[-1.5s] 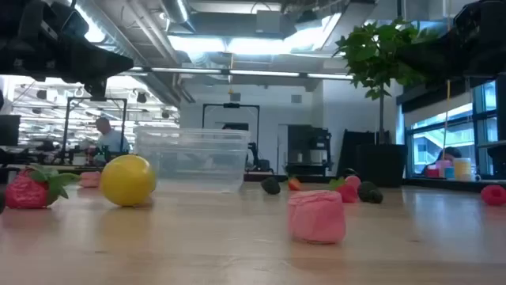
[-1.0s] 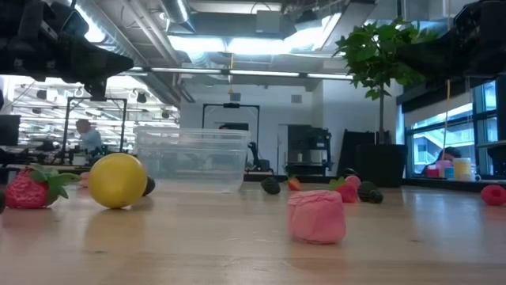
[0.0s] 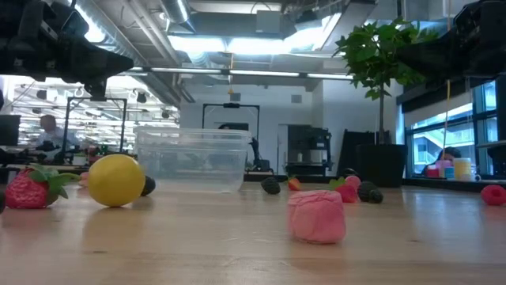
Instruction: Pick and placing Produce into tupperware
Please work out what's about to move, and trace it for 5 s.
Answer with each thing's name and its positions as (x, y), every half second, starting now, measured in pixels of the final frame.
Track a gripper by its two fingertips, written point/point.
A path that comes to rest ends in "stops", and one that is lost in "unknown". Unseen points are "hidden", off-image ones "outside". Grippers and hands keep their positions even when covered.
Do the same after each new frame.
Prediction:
yellow lemon: (116, 180) (106, 180) (95, 180) (101, 180) (104, 180) (100, 180) (96, 180) (98, 180) (104, 180) (102, 180) (100, 180)

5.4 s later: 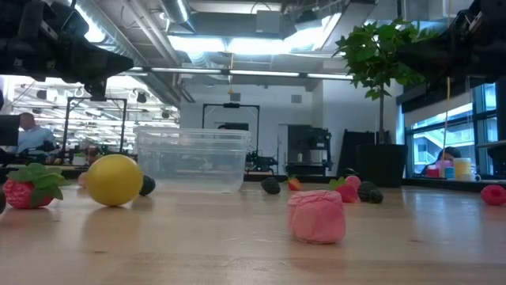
yellow lemon: (114, 180) (125, 180) (122, 180) (111, 180) (97, 180) (107, 180) (123, 181) (134, 181) (141, 181) stops
robot's left gripper: (133, 64)/(133, 64) (133, 64)/(133, 64) (133, 65)/(133, 65) (131, 63)/(129, 60) (135, 68)/(125, 54) (136, 62)/(126, 48) (136, 62)/(127, 49) (119, 110)/(115, 100) (110, 139)/(106, 134) (94, 165)/(91, 165) (91, 178)/(87, 180)

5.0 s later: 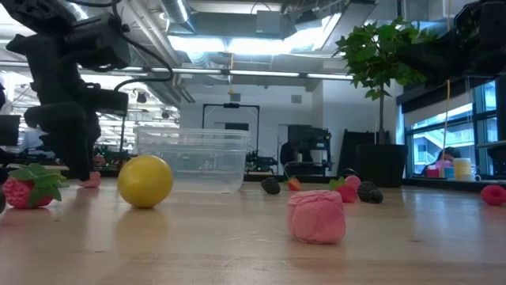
small pink marshmallow: (89, 180) (89, 180) (89, 180) (90, 180) (91, 180) (108, 141) (155, 100) (181, 125) (188, 152) (186, 163) (186, 163)
yellow lemon: (145, 181) (142, 181) (142, 181) (145, 181) (153, 181) (157, 181) (158, 181) (158, 181) (155, 181) stops
robot's left gripper: (91, 178)/(87, 180) (90, 184)/(84, 188) (94, 183)/(89, 187) (93, 184)/(91, 186) (94, 184)/(91, 186) (113, 147)/(111, 148) (175, 91)/(175, 90) (201, 115)/(200, 115) (193, 160)/(192, 161) (191, 165)/(190, 167) (191, 165)/(190, 167)

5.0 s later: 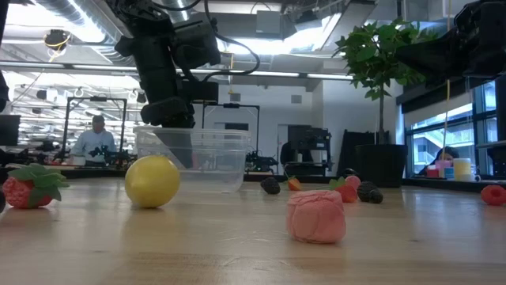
small pink marshmallow: (186, 163) (186, 163) (182, 180) stops
robot's left gripper: (191, 165)/(190, 167) (191, 165)/(190, 167) (191, 164)/(189, 166) (190, 120)/(187, 118) (177, 76)/(168, 68) (162, 67)/(150, 53) (133, 88)/(113, 75) (93, 141)/(65, 132) (91, 144)/(67, 138) (86, 172)/(61, 172) (77, 190)/(49, 195)

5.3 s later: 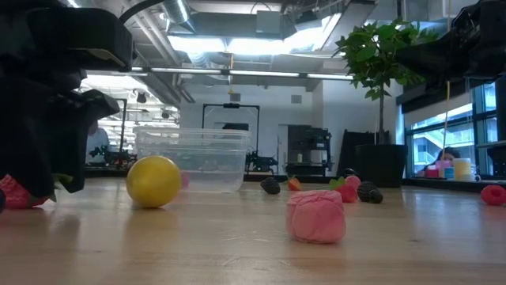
large leafy strawberry: (29, 188) (29, 188) (28, 188) (31, 187) (74, 154) (141, 98) (164, 105) (173, 111) (182, 117) (190, 124) (192, 131)
robot's left gripper: (78, 190)/(50, 195) (76, 190)/(52, 194) (67, 192)/(63, 192) (67, 191)/(66, 192) (101, 183)/(100, 184) (163, 100)/(163, 101) (183, 109)/(183, 109) (190, 114)/(190, 114) (196, 118)/(196, 118) (207, 128)/(207, 128) (211, 142)/(211, 142)

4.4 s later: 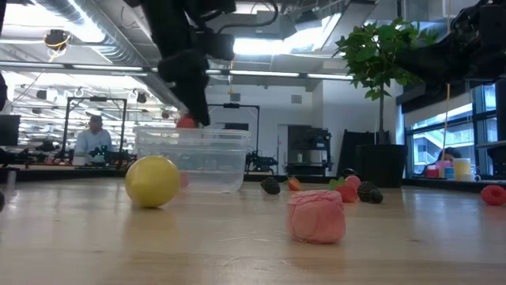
large leafy strawberry: (190, 123) (192, 130) (193, 137) (195, 141) (195, 141) (195, 141) (198, 147) (206, 160) (213, 174) stops
robot's left gripper: (206, 125)/(206, 125) (207, 142)/(207, 142) (212, 142)/(212, 142) (213, 142)/(213, 142) (213, 142)/(213, 142) (213, 141)/(213, 142) (214, 141)/(214, 141) (214, 140)/(214, 141) (208, 126)/(206, 127) (200, 111)/(195, 112) (177, 111)/(168, 111)

